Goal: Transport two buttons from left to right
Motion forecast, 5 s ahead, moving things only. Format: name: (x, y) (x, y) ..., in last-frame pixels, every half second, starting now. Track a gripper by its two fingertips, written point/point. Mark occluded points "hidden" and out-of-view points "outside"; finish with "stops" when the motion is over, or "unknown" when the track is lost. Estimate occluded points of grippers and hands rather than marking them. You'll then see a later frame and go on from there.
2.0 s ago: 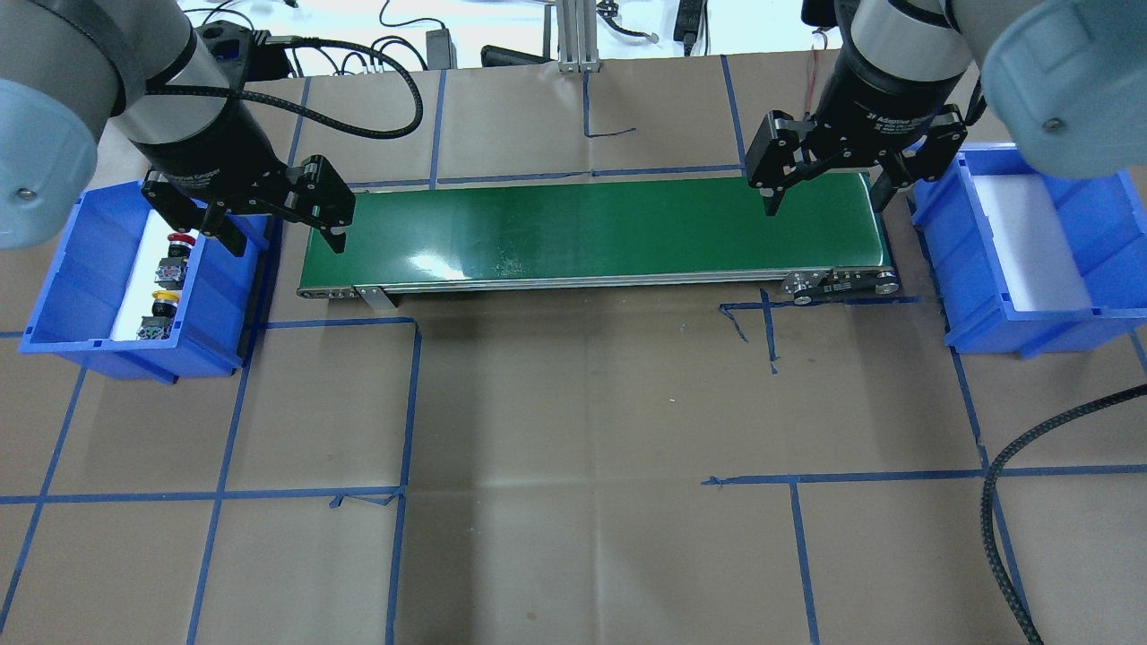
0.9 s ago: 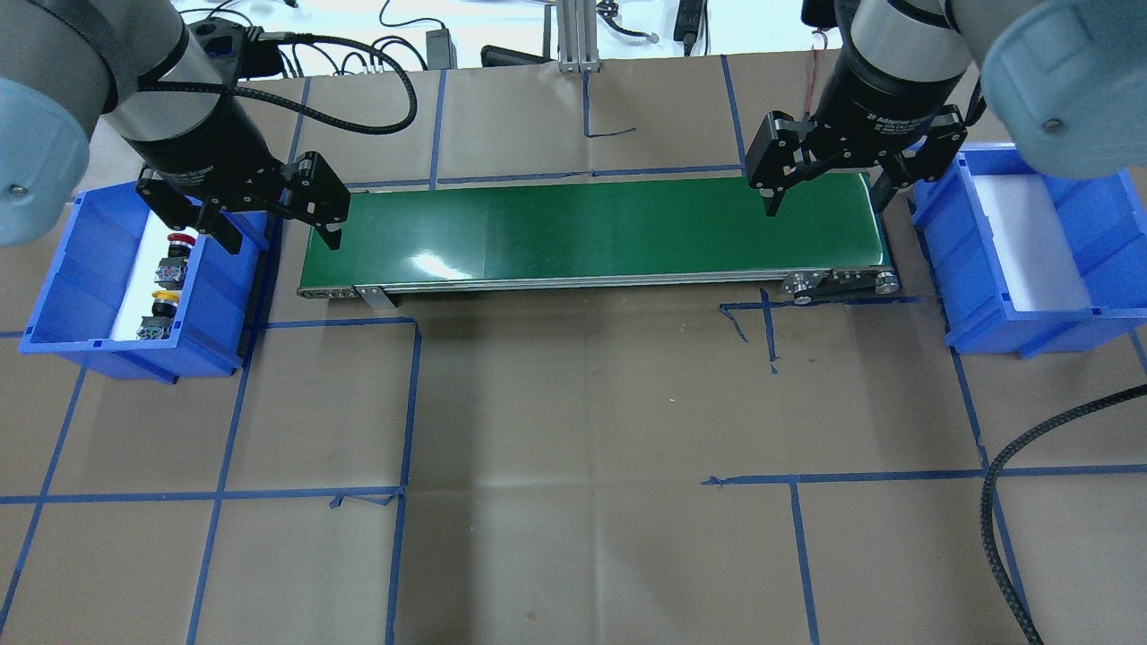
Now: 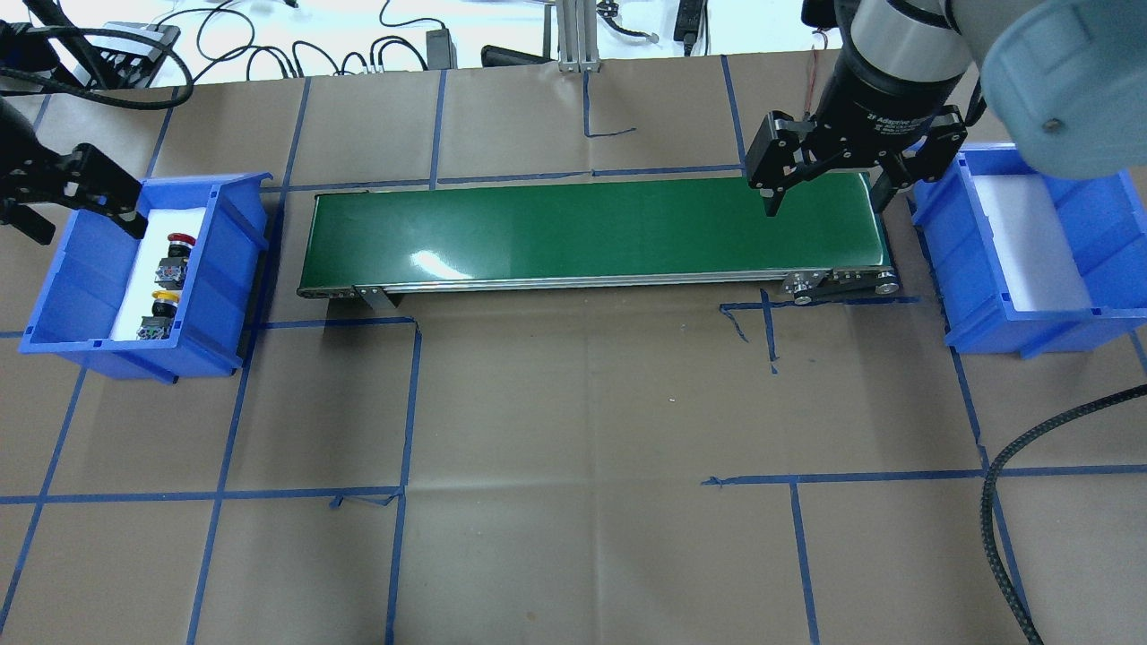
yellow-capped push button: (160, 315) (160, 315) (160, 315) (160, 315) (160, 315) (160, 315) (156, 314) (148, 309) (136, 298) (104, 256) (138, 200)
robot's left gripper: (61, 237)/(147, 231) outside/(66, 255) (15, 269)/(84, 266) (67, 286)/(131, 283) (107, 315)/(169, 314) (123, 327)/(183, 326) (130, 327)/(184, 326) (142, 319)/(169, 319) (120, 296)/(149, 295) (61, 253)/(92, 252) (116, 198)/(149, 197)

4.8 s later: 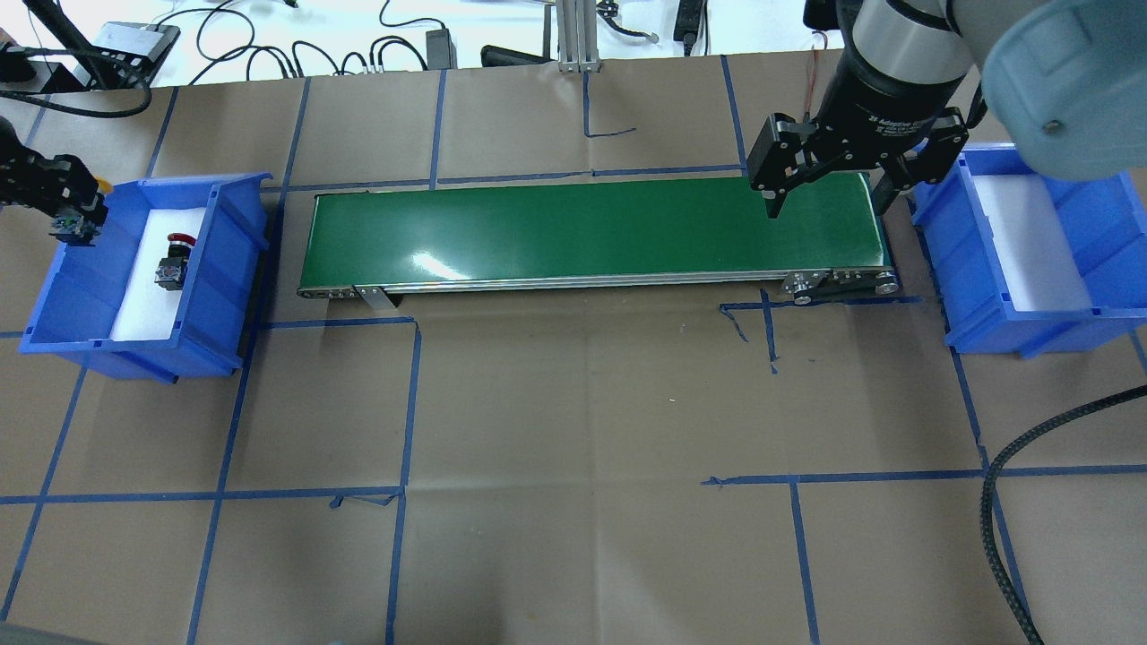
yellow-capped push button: (81, 211) (205, 188) (308, 188) (376, 205) (406, 220) (417, 220) (433, 220) (450, 219) (463, 219) (486, 217) (503, 217)
robot's left gripper: (66, 221)/(98, 221) (186, 186)/(218, 184) (318, 196)/(348, 194) (381, 225)/(409, 224) (367, 217)/(417, 214) (340, 191)/(406, 184) (284, 141)/(356, 133) (194, 141)/(265, 138) (81, 170)/(149, 170) (67, 203)/(132, 205) (100, 225)/(162, 227)

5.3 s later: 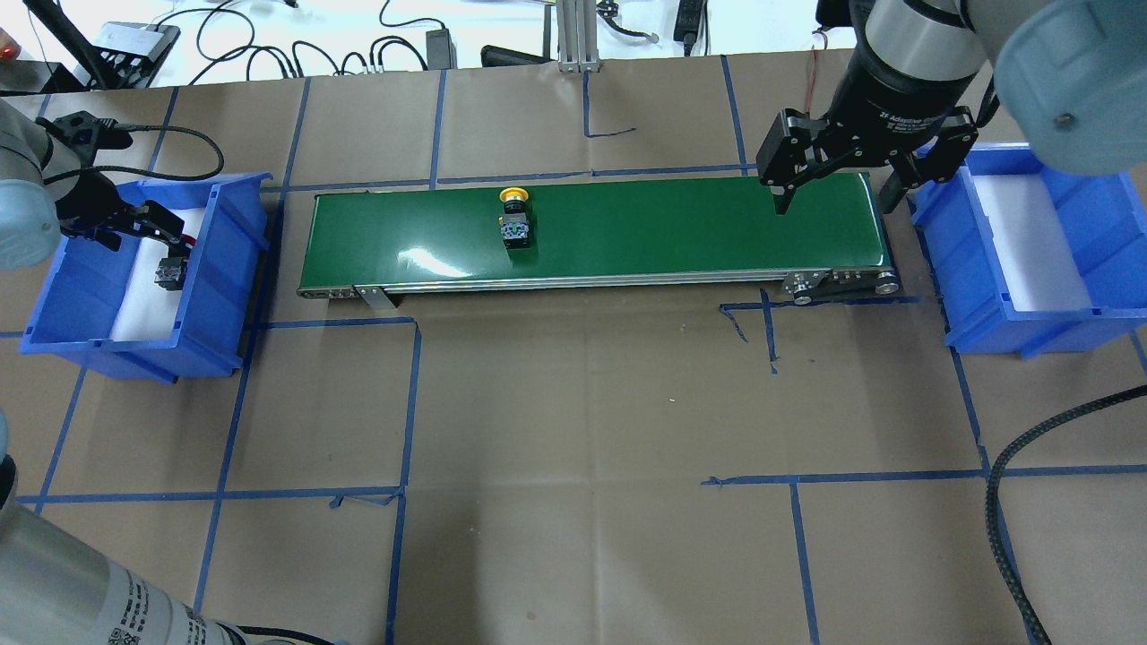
yellow-capped push button: (514, 217) (525, 215) (539, 215) (556, 214) (573, 213) (590, 213) (602, 213) (615, 213) (633, 211) (652, 211) (668, 210)
red-capped push button: (174, 262) (174, 262) (174, 262) (164, 255) (155, 248) (108, 213) (121, 190) (199, 183) (302, 194) (338, 215) (348, 219)
robot's left gripper: (119, 243)/(180, 245) (135, 255)/(194, 257) (144, 259)/(199, 260) (159, 260)/(191, 261) (142, 244)/(168, 245) (84, 209)/(113, 209) (130, 182)/(158, 184) (239, 177)/(268, 177) (305, 200)/(334, 200) (333, 220)/(360, 220) (343, 224)/(369, 224)
robot's right gripper: (784, 205)/(881, 204) (784, 205)/(881, 204) (784, 205)/(881, 204) (784, 205)/(881, 204) (784, 205)/(881, 204) (785, 204)/(882, 204) (790, 201)/(883, 202) (794, 173)/(881, 176) (790, 156)/(875, 160) (782, 152)/(865, 158) (777, 167)/(859, 174)

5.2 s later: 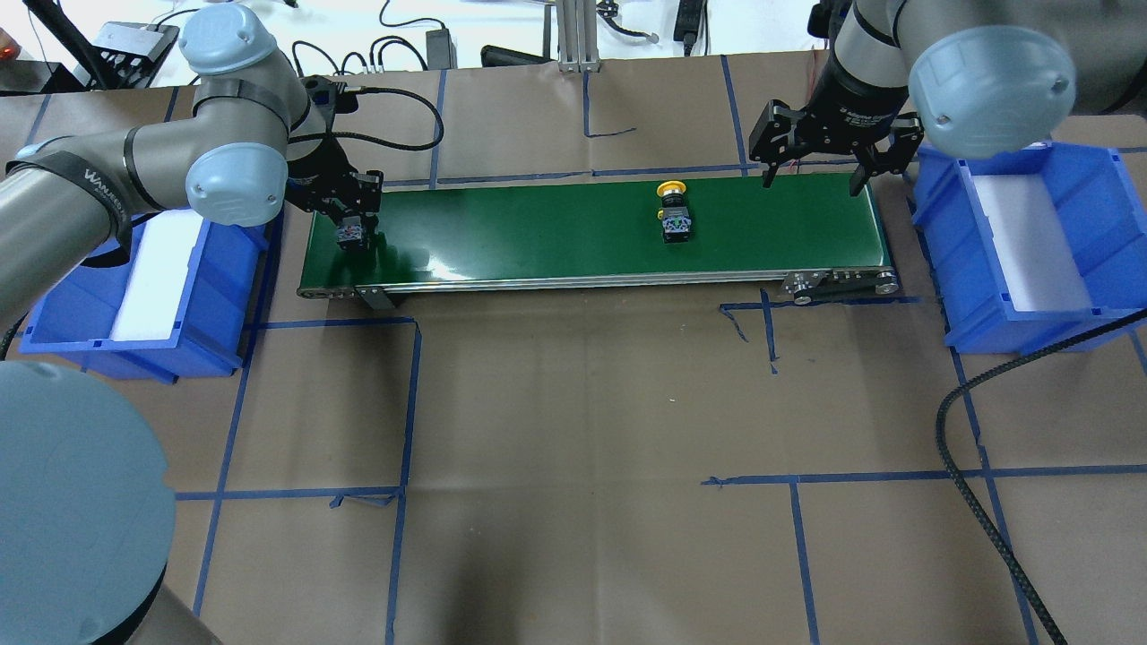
yellow-capped push button: (674, 210) (689, 210) (705, 208) (718, 208) (732, 208) (746, 200) (935, 154) (1090, 178) (1089, 225) (1061, 257) (1046, 270)
red-capped push button: (351, 220) (367, 220) (381, 220) (395, 220) (408, 220) (419, 219) (435, 219) (450, 219) (463, 218) (477, 217) (493, 216)
robot's left gripper: (344, 223)/(370, 222) (317, 199)/(376, 198) (289, 182)/(357, 180) (247, 188)/(327, 186) (237, 234)/(325, 237) (236, 246)/(325, 249) (235, 245)/(325, 245) (235, 246)/(325, 246) (233, 242)/(324, 240) stops
robot's right gripper: (772, 178)/(852, 186) (747, 171)/(820, 181) (730, 169)/(797, 177) (709, 185)/(773, 192) (708, 205)/(768, 211) (738, 190)/(766, 192) (889, 133)/(924, 134) (1082, 158)/(1119, 159) (1066, 225)/(1099, 226) (1030, 257)/(1060, 258) (1012, 280)/(1041, 281)

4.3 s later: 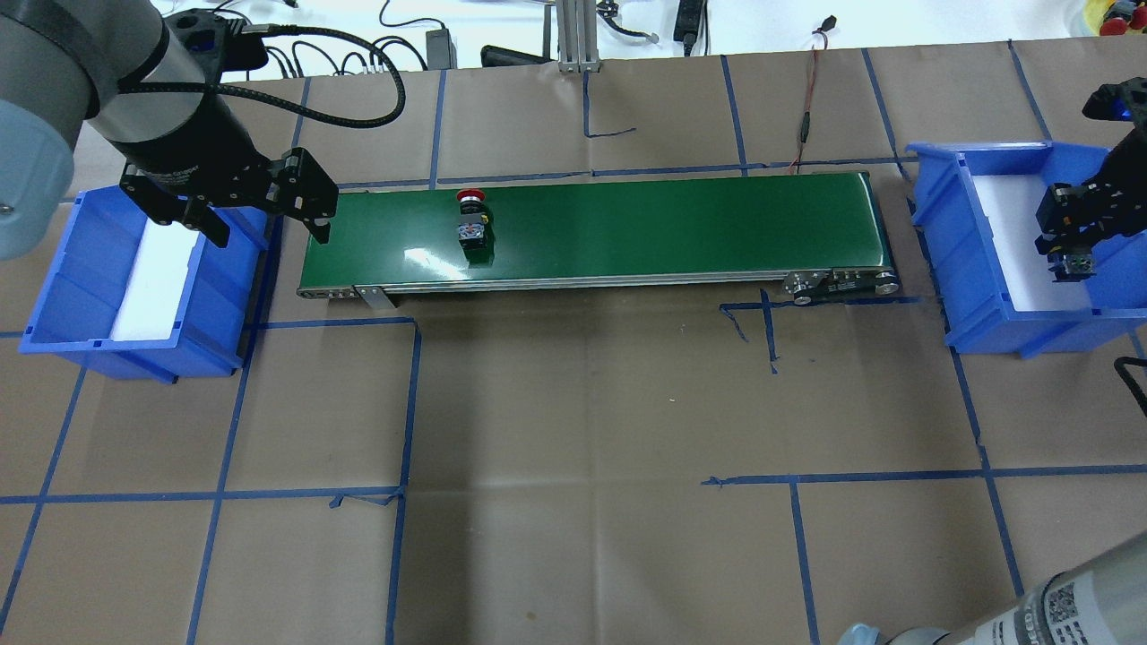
yellow-capped push button: (1066, 253) (1051, 266) (1036, 279) (1027, 287) stops
red-capped push button: (471, 217) (488, 216) (504, 215) (521, 215) (538, 215) (552, 214) (567, 213) (579, 213) (597, 213) (615, 211) (633, 211)
robot's right gripper: (1041, 248)/(1072, 249) (1016, 273)/(1045, 274) (1010, 289)/(1038, 290) (1007, 278)/(1068, 279) (1040, 243)/(1111, 245) (1037, 137)/(1127, 138) (915, 85)/(1011, 89) (829, 96)/(924, 101) (797, 106)/(891, 108) (789, 111)/(883, 112) (787, 117)/(879, 118)

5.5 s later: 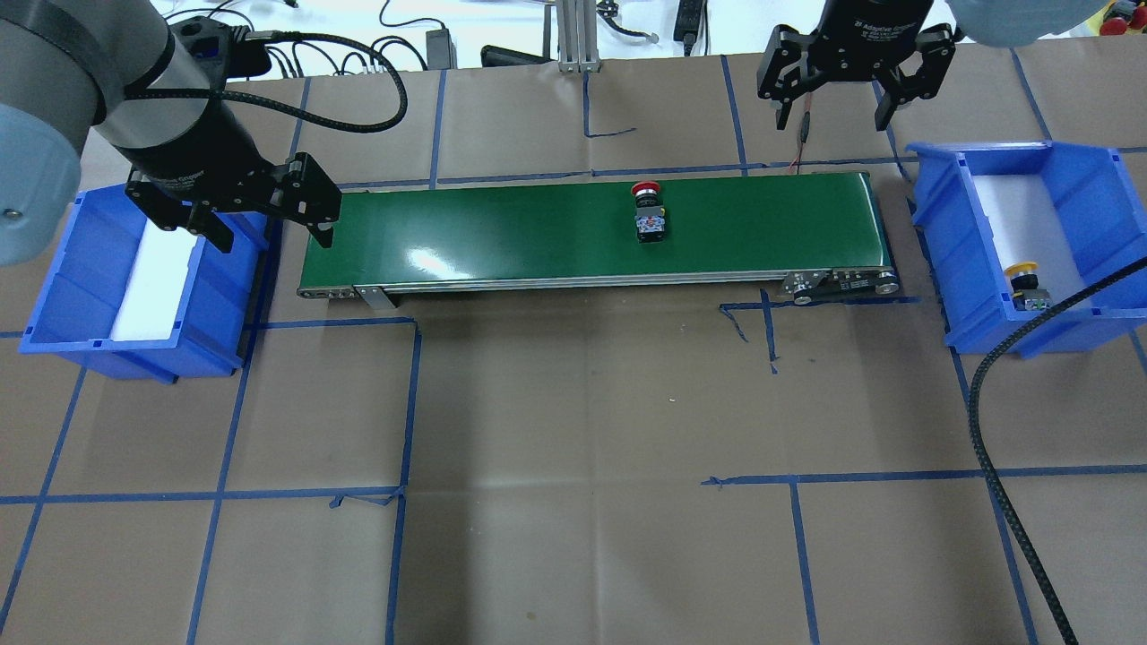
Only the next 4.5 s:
red-capped push button: (649, 210) (665, 209) (680, 208) (697, 208) (716, 208) (728, 208) (751, 206) (773, 198) (901, 151) (1015, 124)
robot's right gripper: (786, 121)/(877, 121) (775, 134)/(860, 135) (758, 149)/(833, 150) (727, 162)/(796, 167) (711, 185)/(775, 193) (709, 190)/(771, 197) (721, 207)/(778, 209) (754, 204)/(783, 203) (867, 148)/(900, 147) (1011, 127)/(1046, 125)

